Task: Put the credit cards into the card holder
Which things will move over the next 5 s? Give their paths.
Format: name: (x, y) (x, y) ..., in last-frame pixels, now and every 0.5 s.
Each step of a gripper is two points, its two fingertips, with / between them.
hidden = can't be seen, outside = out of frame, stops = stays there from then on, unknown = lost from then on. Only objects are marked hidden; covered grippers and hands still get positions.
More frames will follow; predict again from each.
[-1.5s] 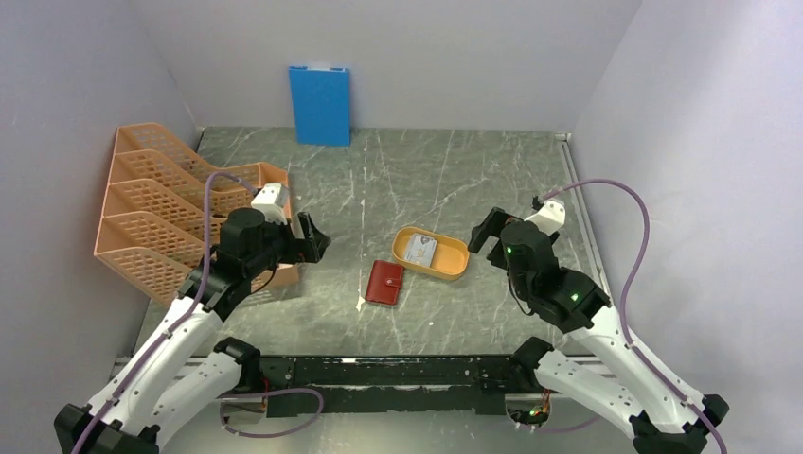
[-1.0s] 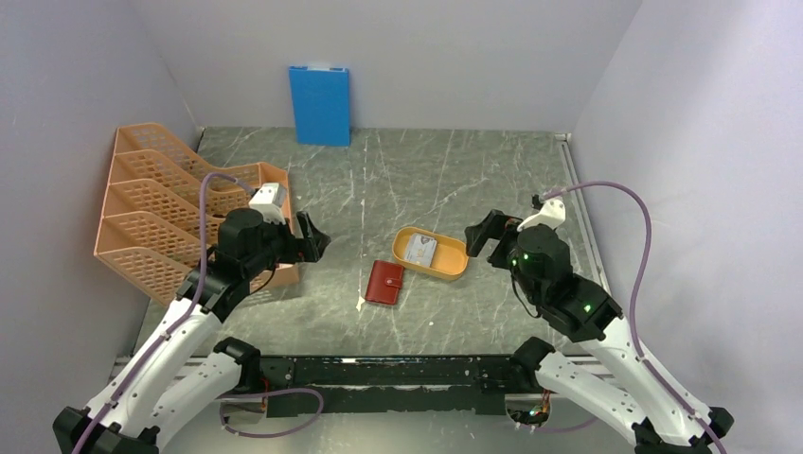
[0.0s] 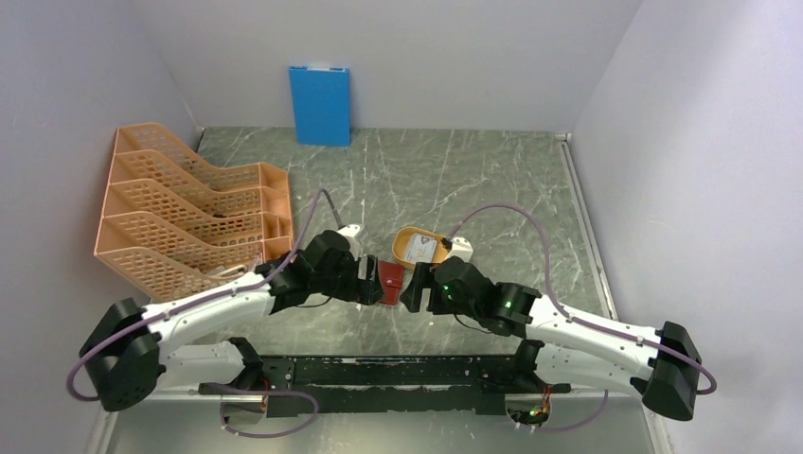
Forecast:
red card holder: (385, 283) (388, 284) (390, 285) (385, 300) (379, 315) (375, 324) stops
robot's left gripper: (357, 288)/(384, 295) (362, 292)/(388, 295) (374, 290)/(382, 291) (365, 321)/(371, 321) (351, 326)/(363, 326) (351, 332)/(359, 331) (355, 332)/(362, 332) (359, 326)/(366, 325) (367, 323)/(367, 323) stops
robot's right gripper: (402, 296)/(431, 296) (403, 294)/(428, 298) (406, 292)/(430, 296) (403, 300)/(427, 303) (380, 315)/(400, 312) (379, 321)/(399, 320) (372, 308)/(391, 306) (377, 312)/(394, 307) (375, 320)/(389, 315) (377, 320)/(388, 315) (381, 317)/(381, 317)

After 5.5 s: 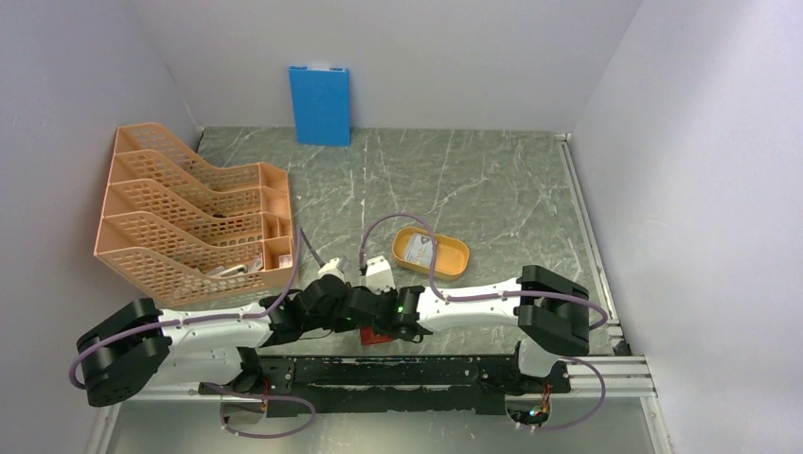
red card holder: (376, 322) (378, 322) (376, 322) (396, 322) (397, 322) (397, 322) (395, 320) (391, 319) (390, 318) (388, 316) (383, 311)
robot's left gripper: (370, 319)/(370, 319) (372, 318)/(372, 318) (370, 318)/(371, 318) (357, 317)/(375, 315) (351, 318)/(370, 316) (351, 319)/(370, 317) (364, 321)/(387, 321) (372, 321)/(395, 320) (373, 315)/(394, 315) (368, 317)/(391, 318) (372, 313)/(382, 313)
robot's right gripper: (381, 318)/(381, 318) (385, 317)/(386, 317) (400, 315)/(400, 315) (399, 315)/(423, 313) (408, 311)/(421, 310) (417, 318)/(421, 318) (410, 308)/(411, 307) (404, 308)/(405, 308) stops

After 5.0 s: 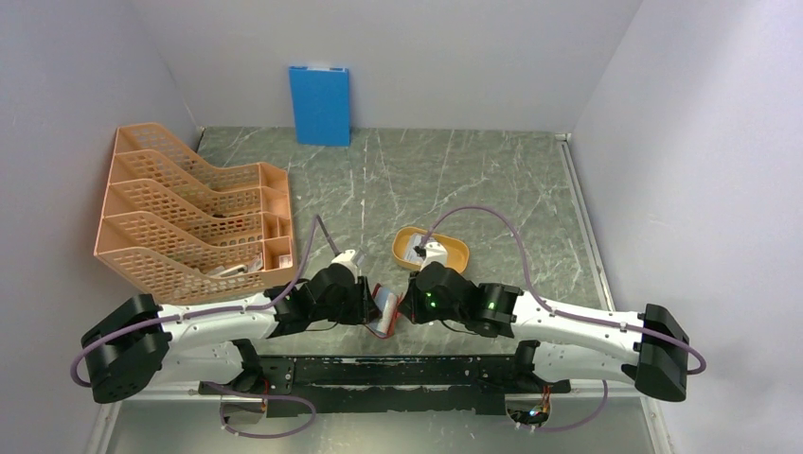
robot's left gripper: (372, 313)/(381, 313) (369, 313)/(370, 313) (360, 309)/(361, 309) (356, 307)/(357, 307) (355, 311)/(363, 310) (359, 312)/(368, 311) (357, 312)/(370, 312) (357, 311)/(370, 311) (360, 310)/(368, 310) (363, 309)/(365, 309) (361, 310)/(361, 310)
robot's right gripper: (400, 306)/(401, 306) (413, 308)/(414, 308) (422, 312)/(438, 312) (374, 301)/(390, 300) (387, 316)/(394, 316) (387, 315)/(395, 315) (388, 314)/(396, 314) (389, 314)/(396, 314) (389, 314)/(396, 314) (389, 314)/(396, 314) (399, 313)/(409, 314)

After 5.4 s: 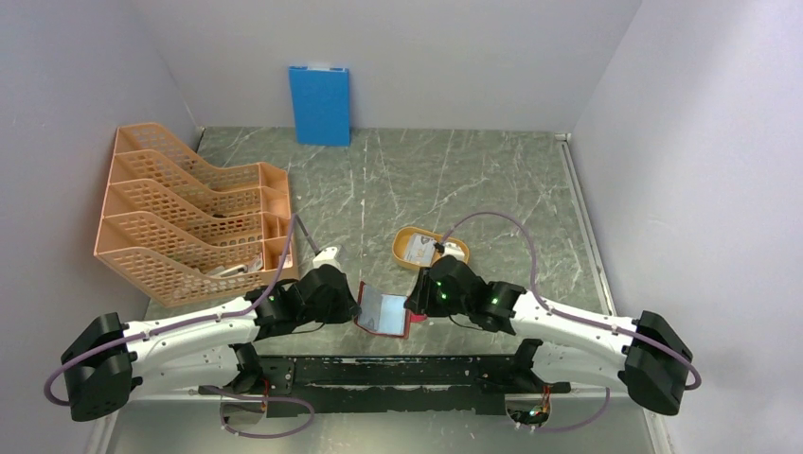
robot's left gripper: (360, 309)/(360, 309) (349, 319)/(349, 319) (355, 303)/(371, 302) (363, 318)/(376, 318) (365, 318)/(378, 317) (365, 318)/(378, 317) (367, 318)/(378, 318) (367, 318)/(374, 318) stops
robot's right gripper: (406, 304)/(417, 304) (391, 311)/(400, 311) (397, 313)/(408, 313) (402, 316)/(411, 316) (405, 319)/(412, 319) (395, 317)/(406, 317) (391, 318)/(403, 317) (388, 318)/(400, 318) (390, 318)/(402, 318) (393, 319)/(396, 318) (389, 326)/(390, 326)

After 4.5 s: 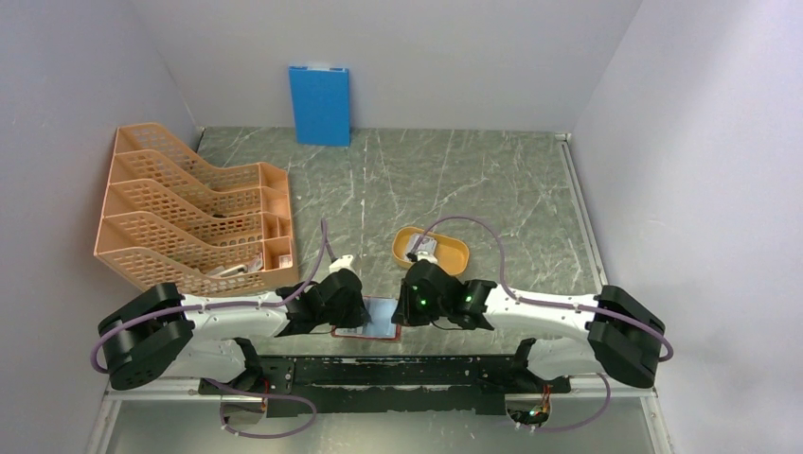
robot's left gripper: (369, 318)/(369, 318) (369, 318)/(369, 318) (368, 318)/(368, 318) (357, 317)/(367, 316) (346, 304)/(357, 303) (345, 307)/(354, 306) (340, 315)/(349, 314) (337, 316)/(347, 315) (327, 316)/(343, 313) stops
robot's right gripper: (393, 319)/(395, 319) (389, 326)/(390, 326) (381, 326)/(384, 325) (373, 321)/(377, 321) (357, 318)/(363, 317) (355, 311)/(365, 310) (384, 320)/(400, 319) (394, 309)/(406, 309) (394, 292)/(408, 291) (405, 326)/(422, 325) (409, 328)/(414, 328)

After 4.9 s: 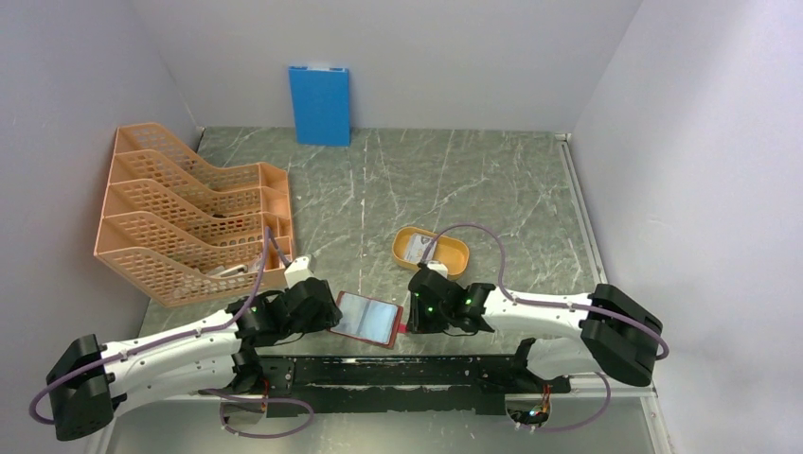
robot's left gripper: (323, 316)/(340, 313) (322, 318)/(339, 314) (330, 305)/(350, 302) (335, 269)/(359, 273) (324, 275)/(349, 280) (323, 281)/(348, 286) (321, 282)/(347, 287) (321, 282)/(347, 287) (322, 282)/(348, 286) (384, 249)/(408, 253) (407, 239)/(423, 240)
robot's right gripper: (408, 328)/(414, 328) (418, 308)/(421, 308) (411, 286)/(436, 285) (417, 230)/(443, 230) (425, 231)/(445, 237) (423, 249)/(443, 257) (420, 248)/(436, 255) (426, 249)/(434, 252) (428, 252)/(443, 259) stops

